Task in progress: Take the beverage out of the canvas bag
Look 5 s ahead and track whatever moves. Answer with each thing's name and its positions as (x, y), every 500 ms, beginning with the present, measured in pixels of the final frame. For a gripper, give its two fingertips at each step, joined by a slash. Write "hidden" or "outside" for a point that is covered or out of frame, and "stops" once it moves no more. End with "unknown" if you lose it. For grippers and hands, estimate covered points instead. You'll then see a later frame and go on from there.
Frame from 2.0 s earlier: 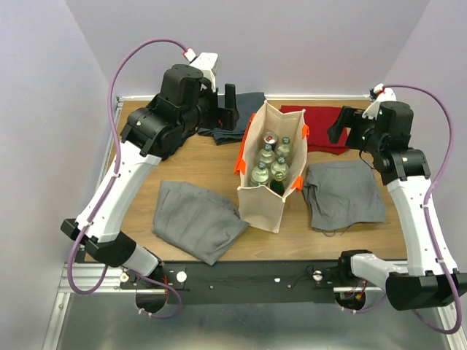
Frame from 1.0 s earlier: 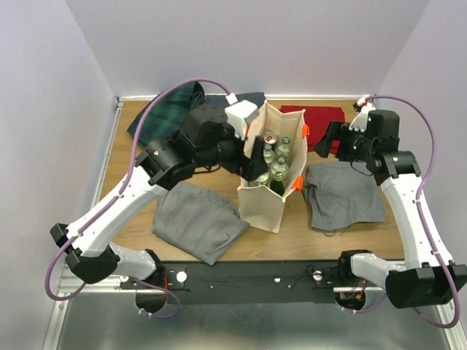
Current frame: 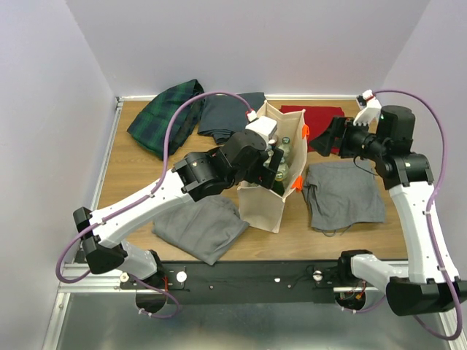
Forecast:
robot's left gripper: (249, 160)/(275, 172) (250, 158)/(276, 170) (252, 157)/(278, 169) (251, 157)/(277, 169) (251, 155)/(277, 167) (250, 154)/(276, 165) (261, 160)/(286, 175) (266, 170)/(288, 185) (257, 187)/(278, 200) (251, 191)/(269, 203) (252, 200)/(262, 207)
robot's right gripper: (310, 143)/(331, 142) (312, 164)/(329, 165) (313, 163)/(331, 167) (283, 165)/(302, 165) (285, 174)/(303, 175) (293, 183)/(306, 184) (291, 191)/(295, 191) (287, 201)/(295, 200) (285, 202)/(299, 199) (284, 203)/(298, 200) (282, 209)/(296, 204)

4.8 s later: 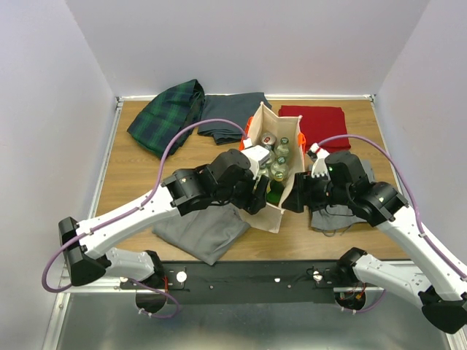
robot's left gripper: (250, 195)/(266, 205) (257, 206)/(258, 207) (257, 208)/(257, 208) (253, 206)/(259, 212) (248, 181)/(269, 198) (262, 170)/(285, 184) (253, 180)/(274, 192) (253, 183)/(272, 193) (257, 184)/(267, 189) stops

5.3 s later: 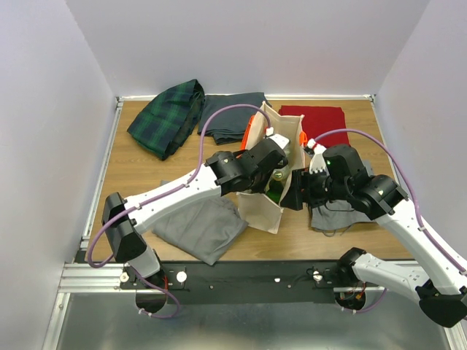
green glass bottle: hidden (256, 197) (256, 197) hidden hidden hidden (256, 197) (256, 192) (255, 187) (255, 182) (254, 175)
robot's left gripper: (259, 181)/(264, 183) (264, 175)/(264, 175) (250, 168)/(274, 182) (250, 178)/(271, 190) (258, 185)/(263, 188) (257, 185)/(263, 188) (257, 182)/(263, 186) (257, 177)/(263, 181) (258, 172)/(265, 177) (257, 168)/(264, 173) (255, 162)/(261, 167)

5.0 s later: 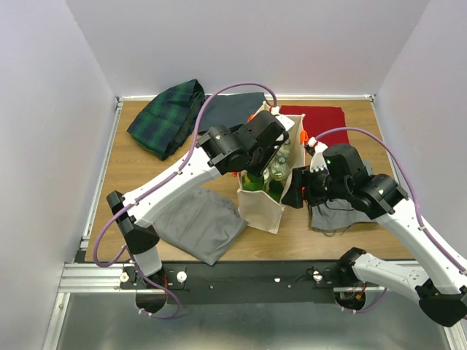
green glass bottle: (254, 175) (252, 168) (251, 158) (248, 152) (246, 146) (235, 131) (218, 129) (203, 133) (199, 132) (200, 137) (196, 139)
robot's left gripper: (255, 162)/(261, 167) (251, 152)/(258, 157) (250, 141)/(257, 146) (247, 135)/(254, 139) (244, 126)/(251, 130) (231, 110)/(239, 113) (214, 101)/(222, 104) (199, 109)/(207, 111) (194, 109)/(202, 110) (191, 120)/(198, 120) (191, 119)/(198, 119)
robot's right gripper: (282, 201)/(299, 196) (282, 201)/(299, 196) (282, 200)/(299, 196) (282, 200)/(299, 196) (282, 200)/(299, 196) (282, 200)/(299, 196) (282, 200)/(299, 196) (281, 200)/(298, 195) (278, 195)/(294, 191) stops

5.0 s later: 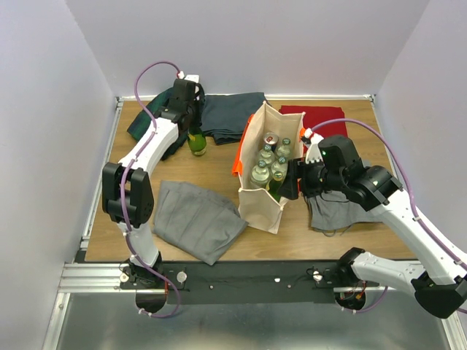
robot's left gripper: (191, 119)/(197, 119) (193, 117)/(200, 117) (191, 115)/(202, 116) (184, 105)/(207, 107) (215, 92)/(240, 103) (250, 132)/(269, 149) (267, 147)/(285, 167) (269, 159)/(287, 176) (274, 161)/(293, 178) (273, 168)/(289, 184) (274, 170)/(287, 183)
robot's right gripper: (278, 192)/(294, 188) (277, 192)/(294, 188) (276, 191)/(293, 187) (276, 192)/(293, 187) (280, 201)/(297, 196) (292, 190)/(311, 185) (304, 176)/(326, 174) (315, 166)/(345, 168) (320, 164)/(349, 168) stops

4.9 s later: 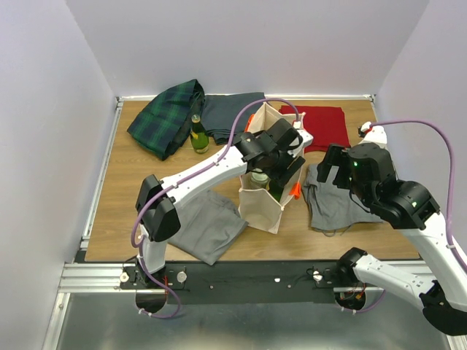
green glass bottle: (275, 189) (275, 189) (275, 189) (275, 189) (277, 180) (277, 180) (276, 174) (272, 173) (266, 164) (258, 151) (249, 139)
robot's left gripper: (273, 170)/(287, 183) (274, 172)/(286, 184) (276, 175)/(282, 180) (275, 175)/(281, 181) (279, 165)/(285, 170) (277, 165)/(283, 171) (277, 161)/(283, 167) (272, 157)/(278, 163) (270, 148)/(276, 154) (262, 130)/(270, 137) (247, 113)/(256, 118)
robot's right gripper: (320, 165)/(349, 170) (319, 166)/(349, 170) (319, 166)/(348, 170) (318, 165)/(347, 169) (318, 165)/(347, 169) (318, 165)/(347, 169) (317, 164)/(346, 168) (316, 164)/(344, 169) (315, 163)/(343, 168) stops

